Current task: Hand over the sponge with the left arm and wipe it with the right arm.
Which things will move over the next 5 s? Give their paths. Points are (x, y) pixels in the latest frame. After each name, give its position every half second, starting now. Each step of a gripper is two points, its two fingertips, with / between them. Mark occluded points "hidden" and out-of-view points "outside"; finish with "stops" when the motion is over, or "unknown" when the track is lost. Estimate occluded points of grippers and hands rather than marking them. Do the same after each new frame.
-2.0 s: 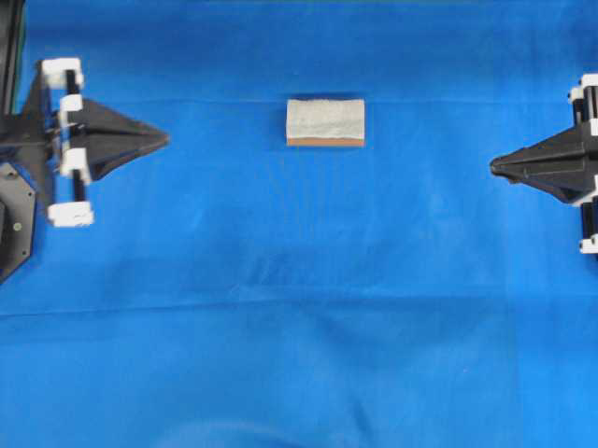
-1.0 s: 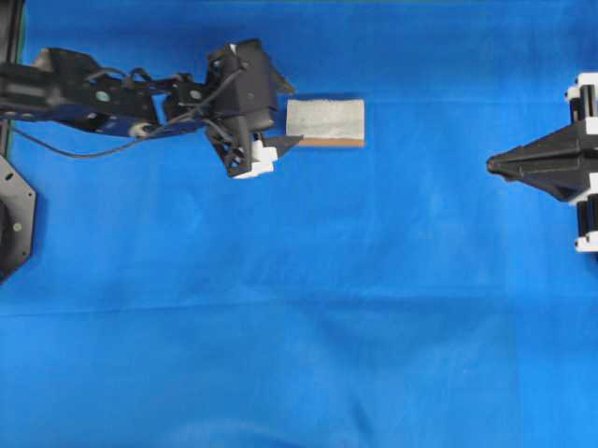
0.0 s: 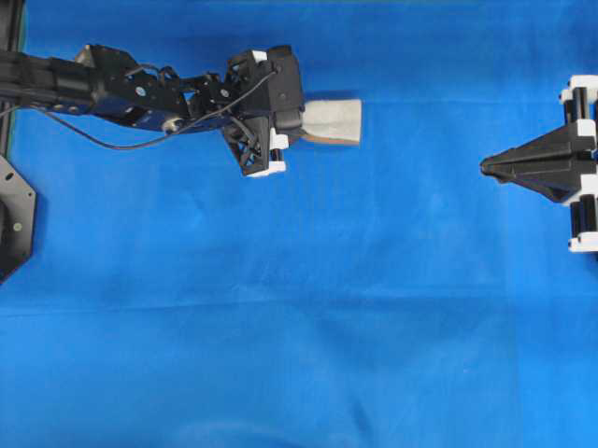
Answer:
grey and orange sponge: (323, 121) (326, 151) (325, 195) (325, 195) (324, 195) (324, 194) (322, 194) (327, 196) (324, 207) (323, 212) (334, 169)
robot's left gripper: (307, 109)/(311, 133) (309, 137)/(311, 162) (308, 182)/(310, 208) (308, 183)/(310, 208) (308, 183)/(310, 209) (307, 183)/(310, 209) (304, 176)/(307, 220) (258, 154)/(261, 221) (242, 150)/(244, 218) stops
robot's right gripper: (490, 177)/(489, 156) (485, 171)/(484, 150) (453, 171)/(452, 150) (382, 215)/(383, 143) (342, 225)/(343, 157) (329, 227)/(331, 164) (332, 210)/(332, 178) (340, 209)/(341, 177) (332, 221)/(333, 191) (331, 231)/(334, 203) (342, 179)/(349, 154)

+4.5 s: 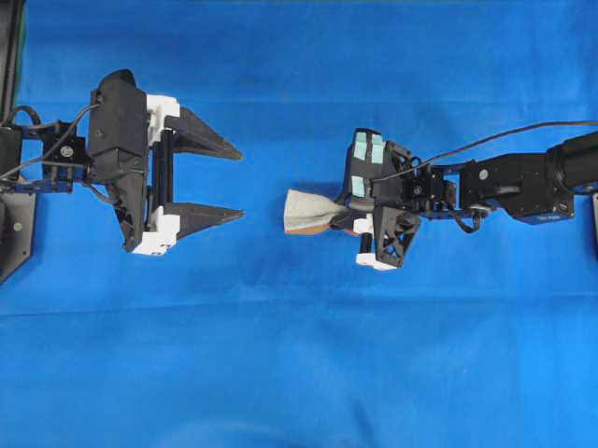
grey and orange sponge: (323, 213) (334, 169) (343, 139) (327, 235) (332, 194) (339, 149) (337, 163) (331, 203) (331, 201) (333, 188) (334, 188)
robot's right gripper: (331, 231)/(334, 203) (342, 180)/(348, 155) (349, 159)/(357, 134) (335, 262)/(336, 234) (337, 218)/(341, 191) (348, 151)/(357, 127) (336, 233)/(339, 206) (333, 271)/(334, 243) (341, 196)/(346, 170) (340, 201)/(345, 175) (339, 222)/(347, 167)

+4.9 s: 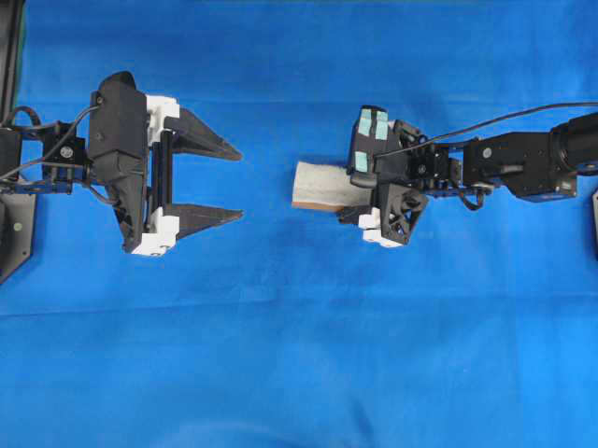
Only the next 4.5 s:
grey and orange sponge: (333, 188) (338, 189) (355, 192) stops
robot's left gripper: (241, 152)/(242, 220) (241, 153)/(242, 220) (241, 152)/(242, 219) (241, 152)/(241, 220) (192, 142)/(190, 213) (106, 134)/(98, 208) (73, 154)/(64, 223) (77, 159)/(69, 226) stops
robot's right gripper: (340, 223)/(348, 168) (343, 215)/(350, 156) (359, 201)/(363, 132) (361, 202)/(365, 132) (408, 197)/(411, 123) (507, 185)/(510, 106) (537, 201)/(540, 130) stops

